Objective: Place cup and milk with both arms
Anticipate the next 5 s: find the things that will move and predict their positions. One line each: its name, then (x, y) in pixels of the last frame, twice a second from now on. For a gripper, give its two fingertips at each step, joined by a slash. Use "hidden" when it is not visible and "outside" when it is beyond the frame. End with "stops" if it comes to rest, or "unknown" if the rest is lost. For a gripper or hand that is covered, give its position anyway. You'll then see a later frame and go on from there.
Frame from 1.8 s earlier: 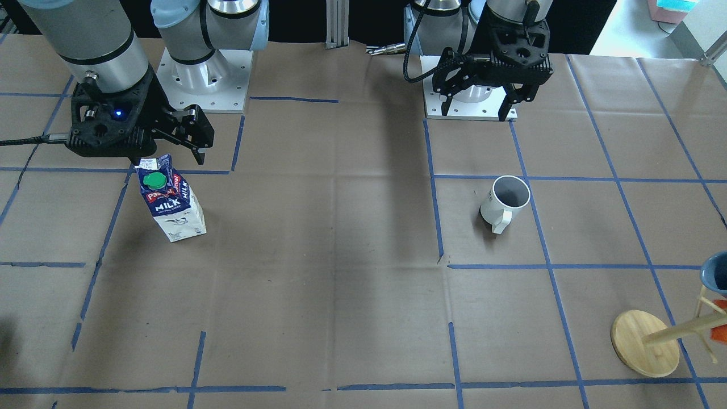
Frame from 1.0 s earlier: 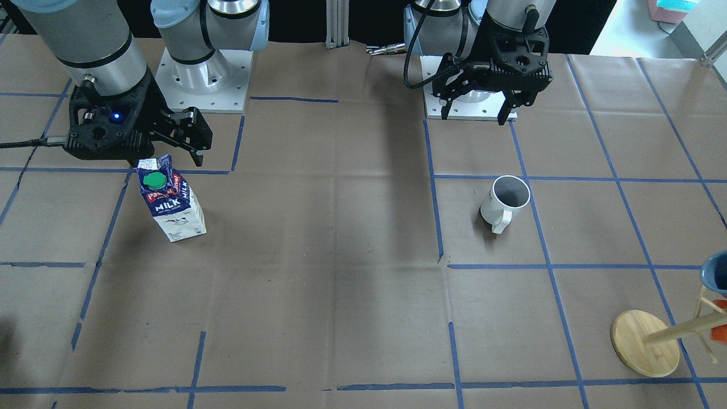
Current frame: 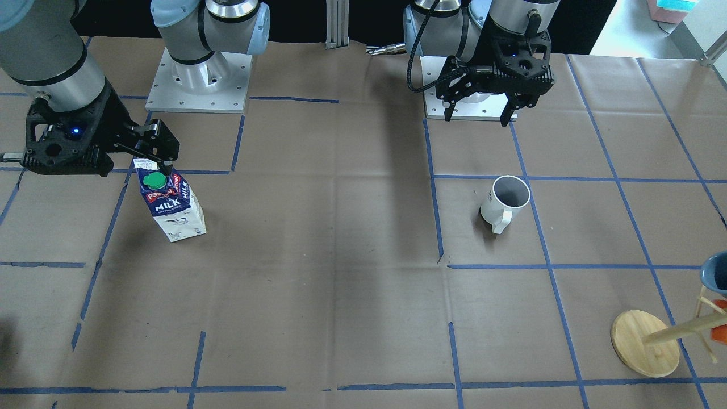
white mug: (504, 203) (504, 203) (504, 203) (504, 203) (504, 203) (504, 203) (505, 203) (506, 202) (501, 208) (478, 231) (450, 255)
robot's left gripper: (500, 123)/(449, 118) (521, 130)/(473, 129) (546, 159)/(504, 156) (544, 174)/(505, 171) (549, 189)/(511, 186) (546, 190)/(509, 188) (535, 193)/(508, 192) (522, 194)/(519, 194) (528, 201)/(526, 201) (508, 222)/(506, 222) (469, 255)/(467, 254)
robot's right gripper: (167, 169)/(109, 168) (167, 177)/(108, 178) (168, 182)/(111, 183) (168, 181)/(111, 182) (166, 171)/(108, 171) (164, 164)/(105, 164) (161, 153)/(100, 154) stops

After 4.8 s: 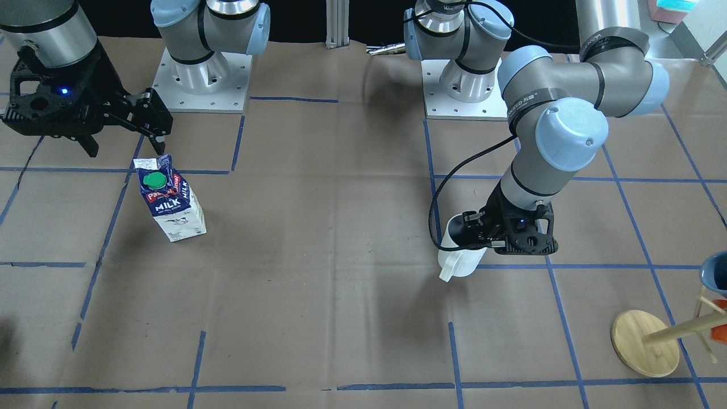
white mug: (463, 245) (428, 270) (392, 295) (365, 314) (364, 318) stops
robot's left gripper: (485, 240)/(483, 240) (439, 280)/(437, 280) (399, 301)/(397, 301) (386, 308)/(384, 308) (382, 309)/(380, 309) (392, 308)/(374, 308) (415, 284)/(367, 285) (443, 206)/(389, 205) (482, 124)/(430, 124) (494, 102)/(444, 101) (497, 116)/(447, 115)
robot's right gripper: (159, 150)/(96, 150) (169, 153)/(111, 154) (177, 150)/(121, 151) (170, 149)/(112, 149) (168, 149)/(109, 149) (168, 149)/(110, 149) (168, 150)/(110, 149) (167, 151)/(108, 150) (166, 156)/(108, 156) (161, 166)/(107, 168) (175, 175)/(126, 178)

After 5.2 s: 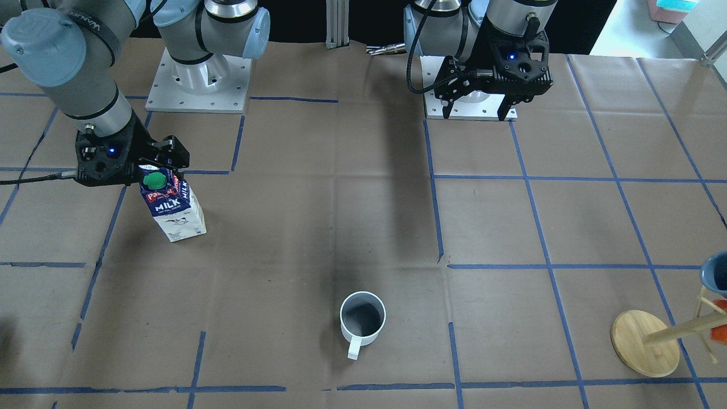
blue and white milk carton: (171, 200) (171, 202) (171, 203) (176, 213) (198, 245) (221, 276) (255, 293) (289, 310) (303, 317) stops
robot's left gripper: (497, 120)/(447, 117) (504, 124)/(454, 122) (510, 131)/(460, 130) (511, 132)/(461, 131) (511, 130)/(461, 129) stops
robot's right gripper: (182, 176)/(133, 180) (186, 182)/(139, 187) (181, 187)/(147, 190) (164, 191)/(138, 193) (156, 192)/(127, 193) (218, 259)/(187, 258) (293, 308)/(263, 305) (312, 316)/(282, 311) (334, 317)/(282, 310) (303, 281)/(244, 280) (221, 206)/(158, 206)

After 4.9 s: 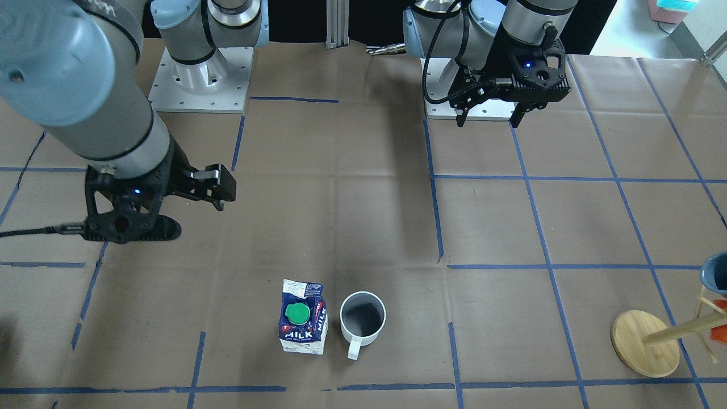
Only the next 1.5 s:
robot's right gripper: (227, 214)/(165, 214) (194, 150)/(136, 147) (198, 145)/(142, 142) (195, 142)/(139, 137)

